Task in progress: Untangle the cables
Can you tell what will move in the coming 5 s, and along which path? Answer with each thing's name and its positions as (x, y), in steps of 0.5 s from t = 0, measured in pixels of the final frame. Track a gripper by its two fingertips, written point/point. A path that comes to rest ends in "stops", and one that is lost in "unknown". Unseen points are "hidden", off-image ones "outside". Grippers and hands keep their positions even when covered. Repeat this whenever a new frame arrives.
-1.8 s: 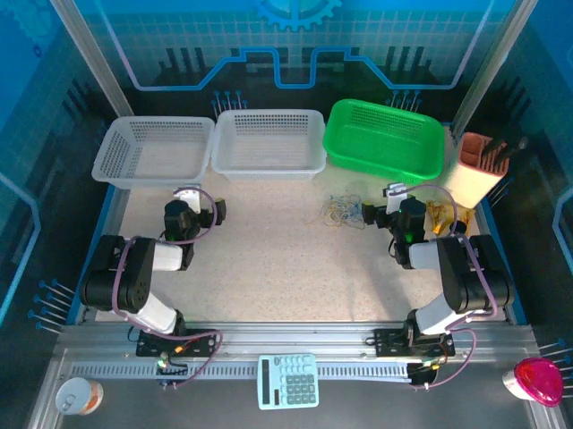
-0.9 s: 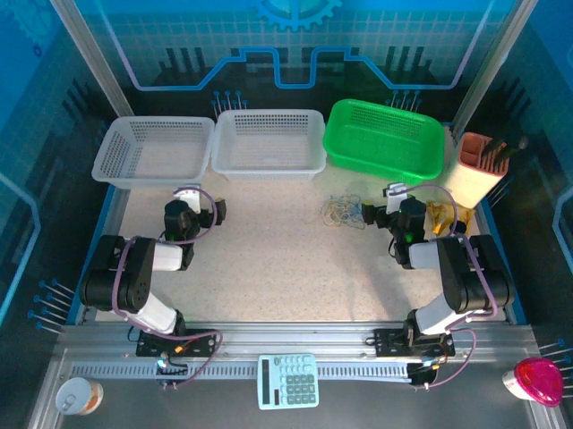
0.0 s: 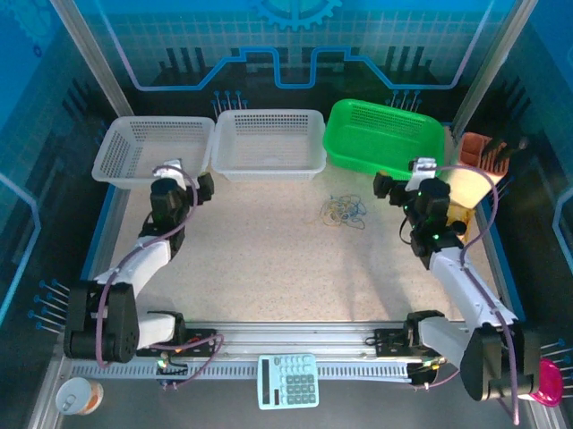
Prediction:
yellow cable: (336, 210) (336, 210) (336, 210) (326, 214) (317, 217) (305, 222) (285, 233) (282, 234) (282, 234) (283, 234) (287, 231)
yellow cable: (341, 214) (341, 214) (341, 214) (333, 222) (326, 229) (314, 237) (284, 248) (280, 249) (280, 249) (280, 249) (282, 245)
white cable: (344, 210) (344, 210) (344, 210) (336, 215) (329, 221) (318, 228) (292, 241) stops
blue cable: (352, 211) (352, 211) (352, 211) (344, 217) (337, 224) (325, 232) (298, 248) stops
robot's left gripper: (172, 180)/(203, 175) (188, 186)/(218, 178) (228, 202)/(257, 201) (229, 200)/(257, 199) (229, 200)/(257, 198) (235, 203)/(261, 200) (237, 206)/(263, 201) (227, 214)/(252, 204) (228, 216)/(252, 206) (230, 217)/(253, 207) (233, 217)/(256, 207)
robot's right gripper: (383, 173)/(416, 175) (370, 184)/(396, 190) (342, 200)/(367, 206) (308, 232)/(327, 230) (317, 215)/(340, 213) (301, 223)/(321, 222) (294, 225)/(315, 218) (290, 221)/(301, 217) (288, 224)/(298, 220) (286, 225)/(294, 223) (289, 214)/(289, 214)

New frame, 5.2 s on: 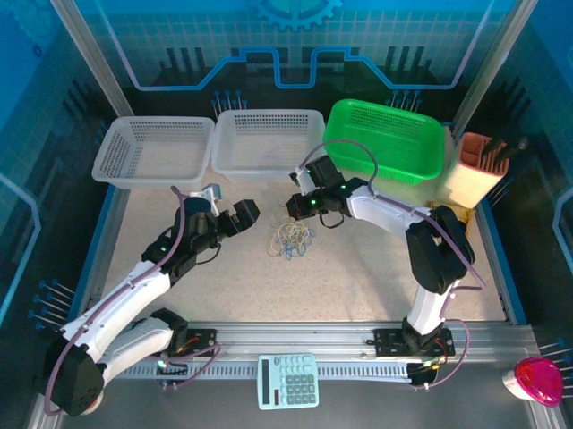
yellow cable: (289, 230) (289, 227) (289, 225) (289, 225) (289, 225) (289, 225) (282, 219) (285, 205) (288, 192) (288, 189) (287, 194)
white cable: (292, 238) (292, 238) (290, 240) (290, 240) (290, 240) (290, 240) (283, 234) (284, 228) (286, 220) (285, 220) (284, 224)
blue cable: (297, 246) (295, 246) (289, 251) (288, 252) (288, 252) (288, 252) (286, 244) (283, 237) (285, 234) stops
robot's left gripper: (233, 218)/(256, 206) (241, 211)/(260, 196) (253, 191)/(267, 178) (260, 182)/(270, 173) (263, 178)/(271, 171) (271, 180)/(272, 179) (281, 159)/(281, 159) (292, 149)/(292, 148) (289, 129)/(289, 129) (284, 127)/(285, 127) (286, 139)/(286, 139)
robot's right gripper: (289, 211)/(289, 211) (286, 207)/(286, 207) (285, 202)/(286, 202) (286, 201)/(286, 201) (286, 203)/(287, 202) (286, 201)/(286, 201) (279, 209)/(289, 202) (276, 214)/(285, 209) (285, 227)/(295, 223) (291, 233)/(303, 227) (296, 226)/(310, 218)

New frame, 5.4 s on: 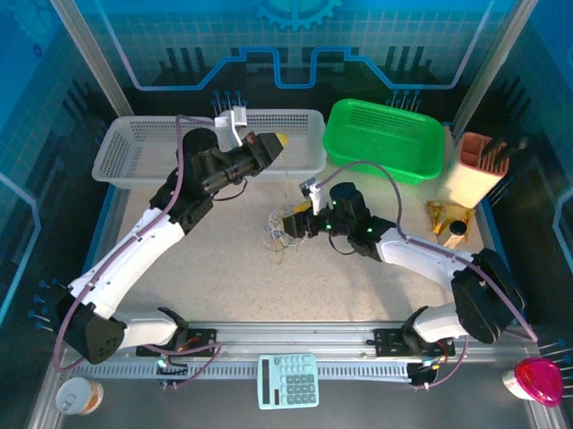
yellow cable: (286, 198) (286, 191) (286, 183) (285, 177) (285, 172) (287, 171) (288, 173) (287, 174) (285, 154) (288, 149) (294, 161)
yellow cable: (281, 245) (280, 245) (279, 245) (281, 247) (282, 251) (283, 253) (283, 254) (283, 255) (285, 256) (288, 258) (290, 258)
robot's left gripper: (286, 140)/(287, 139) (289, 138)/(289, 138) (286, 119)/(286, 119) (284, 111)/(284, 110) (279, 85)/(279, 85) (285, 97)/(285, 96) (286, 99)/(286, 99) (288, 101)/(288, 101) (285, 61)/(285, 61) (279, 34)/(279, 34) (294, 83)/(294, 82)
robot's right gripper: (282, 220)/(294, 211) (280, 220)/(282, 219) (282, 230)/(289, 226) (283, 233)/(295, 227) (294, 237)/(294, 236) (295, 233)/(307, 226) (293, 240)/(306, 231) (277, 227)/(279, 226) (291, 234)/(291, 234) (295, 243)/(297, 242) (294, 235)/(307, 226)

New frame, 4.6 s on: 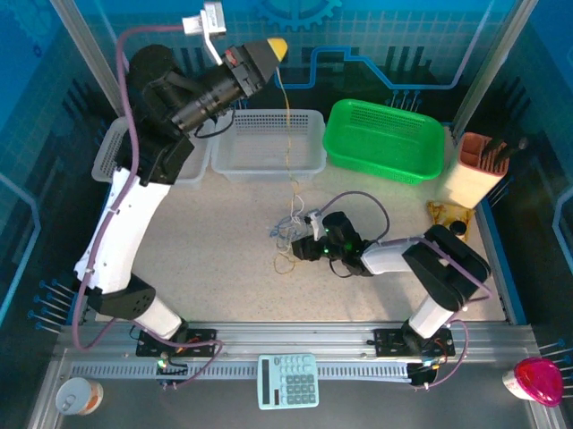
yellow cable: (289, 148) (295, 164) (290, 164) (286, 161) (292, 146) (285, 130) (277, 115) (273, 107) (278, 131) (276, 147) (275, 147)
white cable: (290, 228) (290, 235) (291, 245) stops
robot's left gripper: (283, 44)/(283, 44) (293, 82)/(293, 82) (289, 77)/(289, 77) (287, 71)/(287, 71) (262, 35)/(262, 35) (263, 43)/(263, 43) (265, 31)/(265, 31) outside (271, 62)/(271, 62) (261, 115)/(276, 110) (236, 117)/(258, 108)
robot's right gripper: (293, 245)/(302, 241) (295, 235)/(309, 226) (280, 225)/(296, 213) (281, 222)/(282, 221) (290, 232)/(290, 232) (283, 231)/(295, 224) (292, 225)/(308, 217) (320, 225)/(339, 217) (329, 232)/(348, 226) (330, 213)/(350, 207) (333, 206)/(354, 202)

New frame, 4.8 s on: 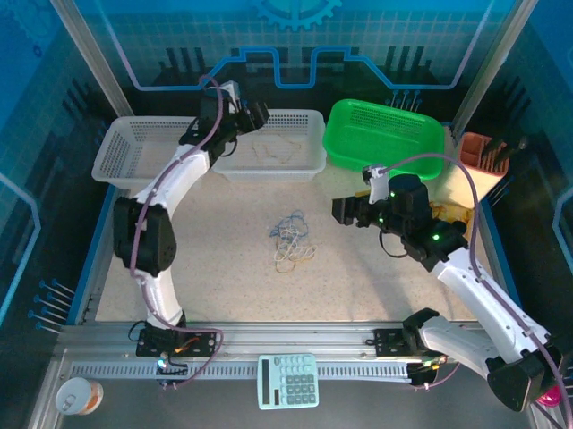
white cable: (292, 243) (292, 243) (292, 243) (292, 243) (293, 243) (294, 239) (294, 239) (295, 235) stops
blue cable: (289, 225) (289, 225) (289, 225) (289, 225) (289, 225) (286, 230) (285, 232) (285, 233) (287, 235) stops
robot's left gripper: (243, 117)/(263, 110) (231, 159)/(252, 146) (225, 217)/(241, 199) (219, 219)/(235, 201) (221, 220)/(237, 202) (233, 215)/(248, 198) (257, 203)/(262, 188) (268, 204)/(273, 194) (276, 215)/(282, 211) (288, 211)/(294, 209) (289, 212)/(296, 209)
robot's right gripper: (334, 201)/(355, 196) (324, 213)/(344, 209) (284, 220)/(300, 213) (280, 220)/(292, 214) (287, 220)/(287, 220) (290, 206)/(291, 206) (287, 208)/(288, 208) (292, 206)/(293, 205) (293, 197)/(293, 196) (292, 197)/(292, 197) (293, 201)/(293, 201)

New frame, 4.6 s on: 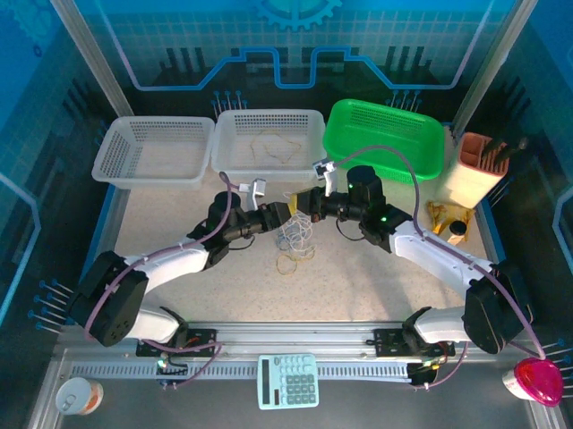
yellow cable: (293, 259) (293, 259) (293, 259) (293, 259) (287, 256) (285, 255) stops
white cable: (296, 231) (297, 233) (297, 234) (294, 231) (294, 233) (294, 233) (290, 225) (288, 225) (286, 224) (289, 223) (291, 222)
blue cable: (289, 238) (290, 238) (290, 239) (288, 238) (280, 237) (278, 235) (275, 231) (276, 230) (276, 228) (274, 232) (273, 236)
robot's left gripper: (289, 212)/(295, 209) (289, 212)/(296, 209) (294, 211)/(299, 209) (289, 206)/(290, 206) (282, 196)/(283, 196) (279, 194)/(279, 194) (279, 187)/(279, 187) (279, 185)/(279, 185) (279, 184)/(279, 184) (279, 185)/(279, 185) (277, 194)/(277, 194)
robot's right gripper: (292, 198)/(292, 197) (293, 202)/(293, 201) (293, 200)/(293, 200) (302, 204)/(302, 204) (306, 208)/(306, 208) (304, 205)/(304, 205) (310, 222)/(322, 220) (299, 233)/(313, 229) (287, 231)/(299, 228) (291, 228)/(292, 228) (302, 210)/(302, 210)

